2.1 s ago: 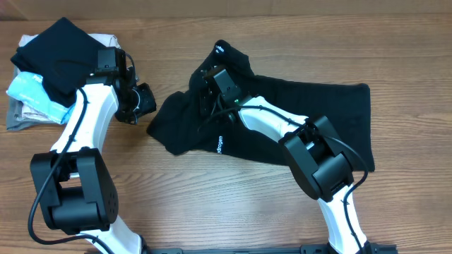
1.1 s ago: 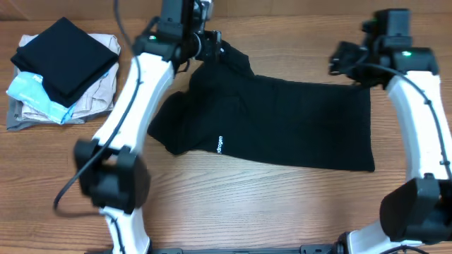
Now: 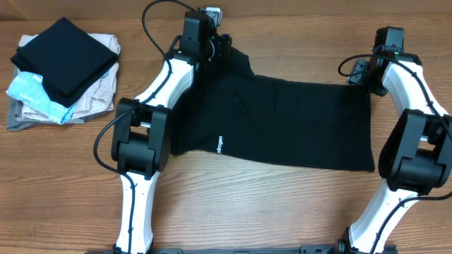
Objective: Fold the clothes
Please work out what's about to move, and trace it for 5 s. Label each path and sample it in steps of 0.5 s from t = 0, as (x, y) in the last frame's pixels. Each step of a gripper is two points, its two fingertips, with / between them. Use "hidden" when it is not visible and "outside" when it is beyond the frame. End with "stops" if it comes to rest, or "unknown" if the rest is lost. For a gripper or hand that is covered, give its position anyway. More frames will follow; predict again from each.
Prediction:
robot's left gripper: (213, 39)/(229, 40) (214, 45)/(230, 46) (213, 46)/(230, 47) (212, 47)/(229, 48) (216, 48)/(221, 48) (204, 31)/(218, 32) (210, 40)/(225, 42) (212, 47)/(220, 48) (210, 42)/(218, 44) (214, 44)/(214, 44) (213, 42)/(213, 42)
robot's right gripper: (353, 80)/(372, 87) (358, 82)/(376, 89) (356, 84)/(372, 91) (355, 86)/(368, 92) (358, 89)/(363, 92) stops

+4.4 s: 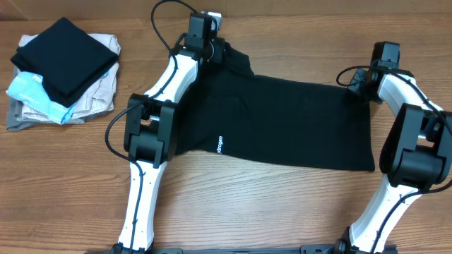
black T-shirt with white lettering: (264, 117) (264, 117) (264, 118) (263, 119) (257, 128) (256, 130) stops
robot's left gripper: (214, 43)/(214, 43) (213, 39)/(214, 39) (202, 54)/(202, 54) (188, 52)/(189, 52) (184, 85)/(184, 85) (180, 113)/(180, 113) (179, 134)/(179, 134) (168, 137)/(182, 137) (146, 120)/(173, 119) (184, 120)/(185, 120) (217, 121)/(218, 121)
robot's right gripper: (361, 90)/(361, 90) (358, 89)/(363, 91) (360, 92)/(360, 92) (363, 93)/(363, 93) (363, 129)/(363, 129) (361, 144)/(361, 144) (361, 153)/(362, 153) (359, 153)/(364, 157) (358, 128)/(374, 138) (346, 145)/(349, 146) (343, 160)/(345, 161)

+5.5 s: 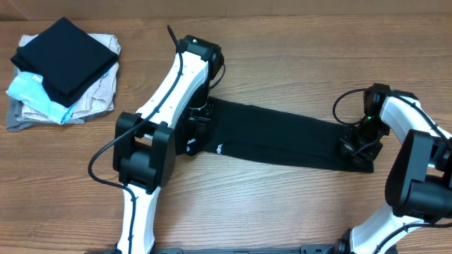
robot's left gripper: (183, 131)/(195, 134) (181, 140)/(187, 141) (175, 141)/(187, 142) (181, 147)/(184, 148) (170, 144)/(170, 144) (168, 140)/(171, 140) (172, 124)/(176, 124) (175, 100)/(178, 100) (207, 104)/(207, 104) (207, 139)/(207, 139) (200, 157)/(201, 157)
robot's right gripper: (341, 158)/(346, 162) (341, 158)/(346, 162) (341, 158)/(346, 162) (342, 159)/(346, 161) (344, 160)/(344, 160) (344, 160)/(344, 160) (344, 160)/(344, 160) (339, 156)/(348, 162) (344, 136)/(353, 142) (324, 140)/(334, 146) (323, 138)/(335, 144)

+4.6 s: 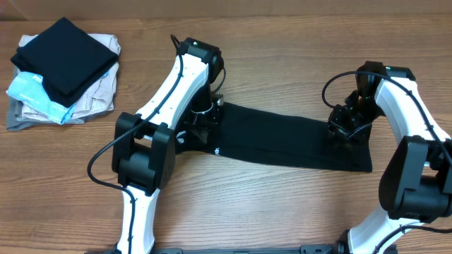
robot's left gripper: (205, 141)/(205, 141) (198, 151)/(198, 151) (191, 164)/(191, 164) (191, 155)/(191, 155) (186, 144)/(186, 144) (190, 131)/(192, 131) (186, 131)/(187, 131) (198, 152)/(198, 152) (202, 148)/(202, 148) (202, 137)/(202, 137) (200, 133)/(200, 133)
robot's right gripper: (324, 140)/(334, 146) (323, 137)/(335, 144) (323, 135)/(335, 141) (323, 135)/(335, 141) (323, 133)/(335, 140) stops

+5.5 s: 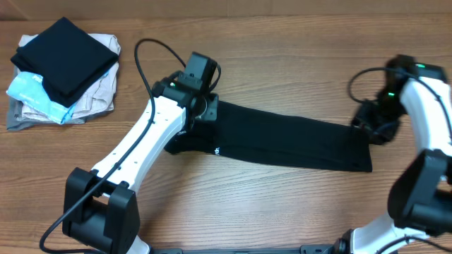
black T-shirt with white lettering: (253, 135) (253, 135) (253, 135) (253, 135) (253, 135) (257, 135) (284, 135) (292, 134) (278, 133) (270, 133) (268, 133)
robot's left gripper: (200, 106)/(203, 106) (161, 104)/(174, 101) (146, 101)/(161, 96) (144, 101)/(161, 95) (139, 100)/(165, 91) (117, 101)/(147, 87) stops
robot's right gripper: (354, 133)/(371, 144) (370, 142)/(389, 157) (356, 153)/(374, 167) (349, 149)/(369, 163) (353, 148)/(368, 159) (361, 149)/(361, 150) (404, 140)/(405, 141) (384, 113)/(385, 113) (325, 110)/(326, 110) (294, 115)/(295, 115) (289, 116)/(294, 116)

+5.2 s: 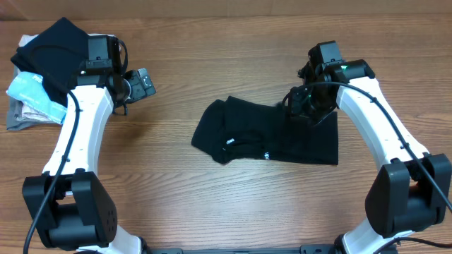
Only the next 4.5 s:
black T-shirt with white lettering: (267, 133) (266, 133) (266, 133) (266, 133) (280, 132) (314, 131) (321, 130) (307, 131) (297, 132) (294, 132)
robot's right gripper: (286, 116)/(294, 118) (292, 120)/(311, 125) (326, 125)/(348, 133) (323, 134)/(341, 141) (336, 140)/(337, 140) (389, 116)/(390, 116) (350, 106)/(350, 106) (305, 114)/(305, 114) (274, 118)/(285, 122) (280, 118)/(287, 121)

